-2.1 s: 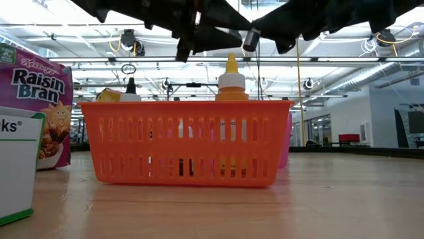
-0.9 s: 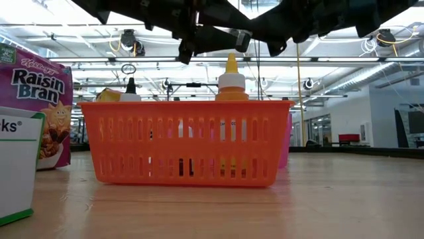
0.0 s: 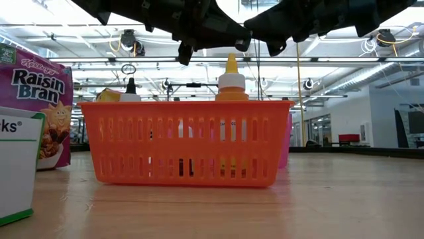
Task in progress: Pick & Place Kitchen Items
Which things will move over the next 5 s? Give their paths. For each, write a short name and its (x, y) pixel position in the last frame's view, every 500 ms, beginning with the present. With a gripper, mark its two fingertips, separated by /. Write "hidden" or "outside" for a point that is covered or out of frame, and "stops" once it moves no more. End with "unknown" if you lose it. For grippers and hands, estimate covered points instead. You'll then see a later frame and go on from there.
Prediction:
small dark bottle with white cap: (244, 37) (238, 43) (201, 56) (185, 69) (171, 77) (161, 72) (157, 66) (168, 67) (183, 81) (196, 102) (208, 102)
robot's left gripper: (247, 35)/(247, 34) (238, 45)/(238, 43) (202, 55)/(202, 54) (192, 58)/(192, 57) (171, 73)/(170, 72) (157, 52)/(156, 50) (155, 71)/(154, 70) (164, 69)/(162, 68) (189, 81)/(189, 81) (197, 103)/(196, 103) (204, 113)/(203, 113)
robot's right gripper: (244, 28)/(242, 32) (247, 28)/(243, 34) (254, 31)/(250, 37) (254, 30)/(250, 36) (254, 30)/(250, 36) (255, 33)/(251, 38) (254, 35)/(250, 40) (255, 36)/(251, 41) stops

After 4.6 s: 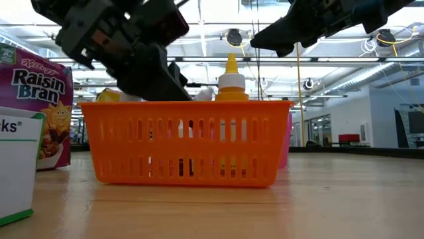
small dark bottle with white cap: (198, 107) (210, 101) (213, 110) (214, 113) (213, 121) (213, 147) (211, 151) stops
orange plastic basket: (186, 142) (185, 142) (185, 142) (185, 142) (183, 142) (180, 142) stops
yellow squeeze bottle: (232, 123) (237, 123) (241, 122) (242, 122) (240, 122) (237, 123) stops
dark green squeeze bottle: (130, 125) (129, 125) (129, 125) (129, 125) (129, 125) (129, 125) (129, 125) (129, 125) (93, 146) (81, 152) (79, 152)
robot's left gripper: (197, 112)/(196, 112) (204, 114)/(203, 113) (212, 120)/(210, 119) (215, 118)/(212, 115) (215, 120)/(212, 117) (216, 121)/(211, 116) (221, 94)/(216, 87) (183, 77)/(177, 69) (161, 96)/(156, 90) (133, 94)/(131, 92) (102, 102)/(99, 103)

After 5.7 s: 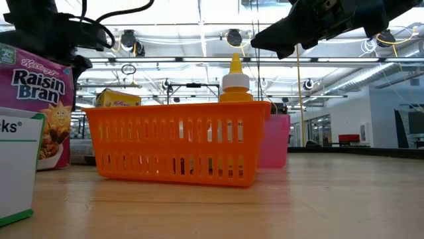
dark green squeeze bottle: (79, 152) (81, 152) (84, 151) (86, 149) (87, 142) (102, 107) (128, 63) (157, 62) (185, 60) (189, 57) (189, 54)
robot's left gripper: (72, 113)/(60, 115) (67, 118)/(48, 121) (75, 141)/(56, 147) (78, 159)/(63, 164) (84, 153)/(74, 157) (91, 115)/(82, 117) (117, 68)/(111, 69) (144, 79)/(140, 80) (171, 67)/(168, 69) (176, 65)/(174, 66) (177, 60)/(174, 62)
robot's right gripper: (256, 38)/(252, 43) (256, 38)/(252, 43) (256, 38)/(252, 43) (256, 38)/(252, 43) (256, 38)/(252, 43) (256, 38)/(252, 43) (252, 27)/(248, 32) (222, 38)/(222, 41) (205, 36)/(204, 39) (202, 41)/(201, 45) (198, 62)/(199, 63)

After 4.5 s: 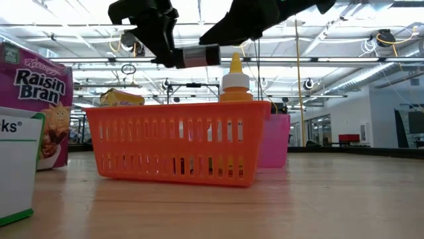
dark green squeeze bottle: (189, 57) (189, 54) (194, 47) (199, 40) (201, 31) (193, 12) (189, 0) hidden hidden hidden hidden
robot's left gripper: (176, 65)/(174, 66) (177, 60)/(174, 62) (176, 60)/(173, 62) (176, 60)/(173, 64) (166, 38)/(166, 39) (175, 27)/(178, 26) outside outside outside outside outside
robot's right gripper: (202, 41)/(201, 45) (198, 62)/(199, 63) (197, 60)/(198, 61) (200, 62)/(200, 63) (212, 35)/(211, 38) outside outside outside outside stops

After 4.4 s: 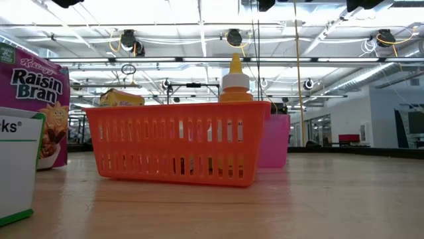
dark green squeeze bottle: hidden hidden hidden hidden hidden hidden (160, 65) (163, 104) (162, 126) stops
robot's left gripper: outside outside outside outside (159, 3)/outside (158, 27)/(157, 15) (165, 49)/(165, 38) (170, 76)/(171, 69) (171, 97)/(172, 91) (174, 99)/(179, 81) (171, 62)/(178, 40)
robot's right gripper: outside outside outside/(229, 1) (246, 23)/(238, 31) (243, 30)/(238, 36) stops

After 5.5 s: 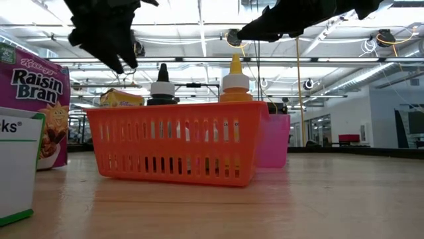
yellow Pops cereal box: (121, 124) (121, 124) (121, 124) (117, 124) (116, 124) (131, 104) (161, 92) (196, 82) (204, 86) (203, 103) (208, 114)
robot's left gripper: (124, 73)/(136, 68) (110, 80)/(125, 80) (105, 92)/(119, 96) (103, 100)/(115, 106) (108, 102)/(109, 103) (123, 87)/(123, 87) (157, 71)/(157, 71) (189, 65)/(189, 65) (196, 72)/(196, 72) (197, 90)/(197, 90) (201, 97)/(202, 97)

